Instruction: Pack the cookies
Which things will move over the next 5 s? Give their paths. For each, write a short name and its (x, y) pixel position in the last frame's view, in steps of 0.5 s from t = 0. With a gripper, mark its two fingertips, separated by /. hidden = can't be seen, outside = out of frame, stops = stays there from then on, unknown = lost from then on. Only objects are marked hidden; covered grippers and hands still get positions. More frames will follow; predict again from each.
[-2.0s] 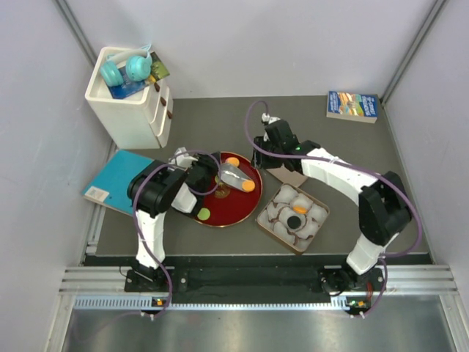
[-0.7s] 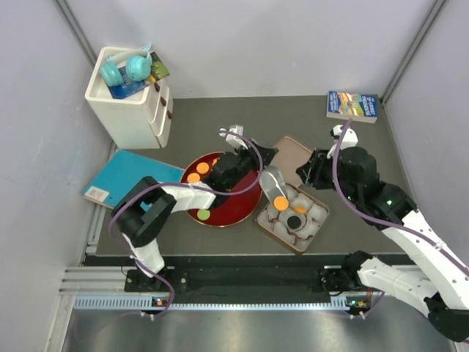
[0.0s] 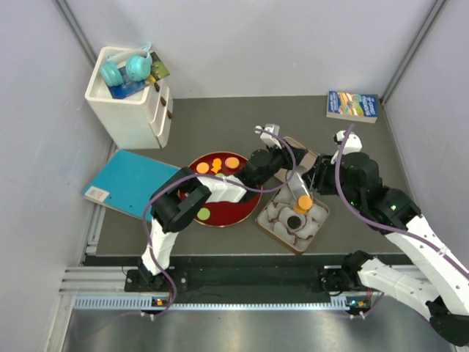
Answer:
metal scoop: (297, 185) (303, 187) (305, 190) (307, 194) (307, 196) (302, 197) (266, 187) (215, 175) (196, 165) (193, 155) (193, 159)
round orange cookie: (305, 202) (309, 204) (311, 208) (311, 213) (310, 218) (306, 227) stops
robot's left gripper: (304, 150)/(307, 150) (311, 153)/(314, 153) (324, 161)/(327, 162) (323, 159)/(326, 161) (323, 162)/(326, 164) (324, 161)/(327, 163) (260, 143)/(264, 144) (205, 143)/(209, 143) (172, 134)/(174, 132) (172, 133)/(173, 131) (173, 139)/(174, 137)
robot's right gripper: (304, 175)/(315, 175) (306, 176)/(317, 176) (306, 178)/(317, 177) (306, 179)/(317, 179) (305, 180)/(316, 180) (304, 181)/(315, 181) (278, 169)/(289, 168) (232, 160)/(242, 159) (249, 164)/(260, 164) (264, 179)/(275, 179) (259, 179)/(266, 180)

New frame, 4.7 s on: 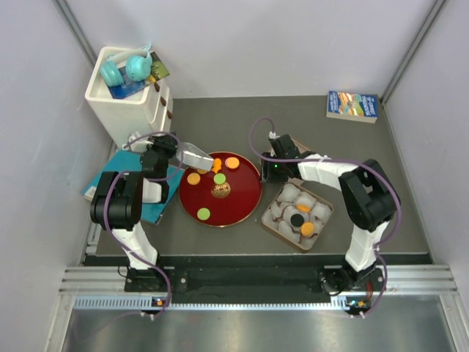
metal scoop: (193, 155) (193, 162) (196, 168) (204, 165) (219, 166) (239, 173) (240, 175) (237, 173) (241, 168) (261, 158) (272, 162)
round green cookie: (220, 178) (220, 178) (220, 178) (224, 177) (238, 180) (253, 188) (254, 188) (251, 187) (254, 182) (271, 172) (280, 178)
round orange cookie: (232, 162) (232, 162) (232, 162) (232, 162) (235, 162) (246, 168) (248, 169) (248, 169) hidden (248, 170) (248, 170)
robot's left gripper: (173, 133)/(174, 132) (173, 139)/(175, 137) (182, 140)/(185, 139) (191, 136)/(194, 135) (206, 139)/(208, 138) (232, 147)/(235, 146) (229, 152)/(231, 150) (226, 152)/(228, 151) (227, 138)/(229, 137) (256, 117)/(259, 117) (270, 128)/(272, 128)
robot's right gripper: (261, 180)/(270, 180) (259, 179)/(261, 179) (259, 179)/(259, 179) (259, 179)/(259, 179) (259, 179)/(259, 179) (259, 180)/(259, 180) (257, 179)/(261, 179) (257, 170)/(262, 170) (264, 152)/(270, 152) (285, 166)/(291, 166) (301, 172)/(308, 172)

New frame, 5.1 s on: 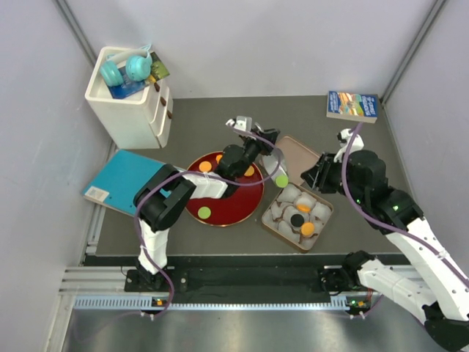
metal scoop: (274, 165) (277, 168) (274, 165) (228, 141) (213, 160) (211, 164) (217, 156) (223, 153) (232, 156) (233, 158) (235, 161)
round green cookie: (281, 181) (286, 194) (291, 199) stops
robot's left gripper: (276, 130)/(279, 130) (283, 134)/(286, 135) (279, 127)/(282, 129) (207, 109)/(210, 109) (194, 128)/(197, 127) (195, 135)/(197, 134) (202, 128)/(205, 127) (212, 124)/(214, 123) (224, 128)/(226, 128) (229, 143)/(232, 142) (227, 148)/(229, 147)
robot's right gripper: (303, 174)/(310, 174) (303, 177)/(310, 178) (303, 178)/(311, 178) (284, 174)/(295, 175) (261, 168)/(271, 168) (261, 175)/(265, 175) (261, 175)/(261, 175) (260, 175)/(260, 175) (260, 175)/(260, 175) (259, 175)/(259, 175) (257, 172)/(262, 172)

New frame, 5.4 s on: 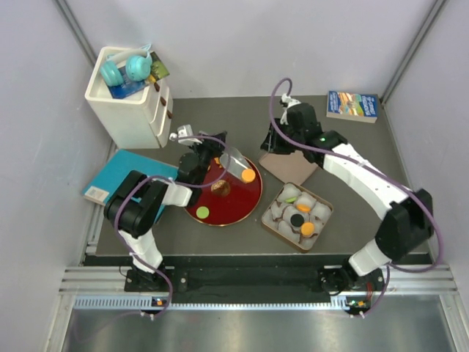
metal scoop: (236, 164) (271, 169) (296, 180) (310, 182) (316, 185) (299, 179) (266, 157) (219, 153) (216, 134) (215, 126) (213, 129)
round orange cookie: (248, 175) (282, 183) (306, 196) (317, 199) (319, 209) (320, 213) stops
robot's left gripper: (223, 133)/(226, 132) (267, 131)/(269, 131) (301, 142)/(303, 143) (316, 147)/(319, 148) (327, 150)/(330, 152) (314, 147)/(317, 148) (257, 117)/(260, 117) (201, 126)/(204, 124) (204, 109)/(206, 107) (201, 106)/(203, 104) (198, 115)/(205, 109)
robot's right gripper: (262, 148)/(267, 148) (286, 153)/(293, 154) (300, 156)/(307, 156) (307, 154)/(314, 154) (311, 153)/(319, 153) (311, 153)/(320, 153) (315, 142)/(326, 143) (302, 165)/(313, 165) (298, 166)/(308, 166) stops

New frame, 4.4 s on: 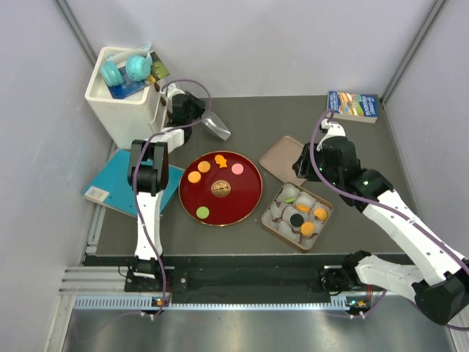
square rose-gold tin lid: (290, 161) (290, 161) (290, 161) (290, 161) (290, 161) (290, 161) (289, 162) (291, 152) (295, 137) (283, 156) (296, 172)
robot's left gripper: (202, 104)/(204, 102) (199, 114)/(205, 109) (194, 94)/(210, 82) (217, 114)/(237, 104) (215, 143)/(235, 135) (215, 152)/(235, 144) (216, 154)/(236, 146) (218, 154)/(237, 147) (220, 156)/(239, 148) (218, 153)/(238, 146) (221, 145)/(235, 134)
robot's right gripper: (294, 166)/(305, 167) (294, 166)/(305, 166) (293, 158)/(313, 160) (310, 156)/(321, 161) (313, 161)/(324, 165) (315, 169)/(322, 172) (318, 168)/(318, 168) (319, 160)/(319, 160) (325, 136)/(325, 136) (317, 141)/(317, 141) (335, 167)/(335, 167)

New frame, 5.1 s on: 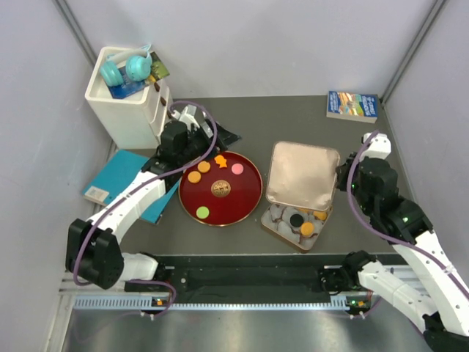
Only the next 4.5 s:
square rose-gold tin lid: (303, 176) (311, 146) (299, 157) (306, 154) (303, 154) (302, 153) (298, 154) (298, 154) (303, 153) (310, 142)
robot's left gripper: (227, 147)/(239, 137) (233, 154)/(242, 143) (221, 151)/(231, 139) (229, 151)/(232, 137) (247, 125)/(247, 110) (249, 144)/(255, 128) (249, 154)/(256, 141) (254, 154)/(260, 138) (267, 154)/(273, 138) (277, 148)/(282, 136)
robot's right gripper: (338, 167)/(338, 167) (347, 135)/(347, 135) (316, 137)/(316, 137) (323, 139)/(323, 139) (322, 138)/(322, 138) (320, 139)/(320, 139) (311, 140)/(311, 140) (309, 140)/(309, 140) (306, 140)/(306, 140) (304, 140)/(304, 140)

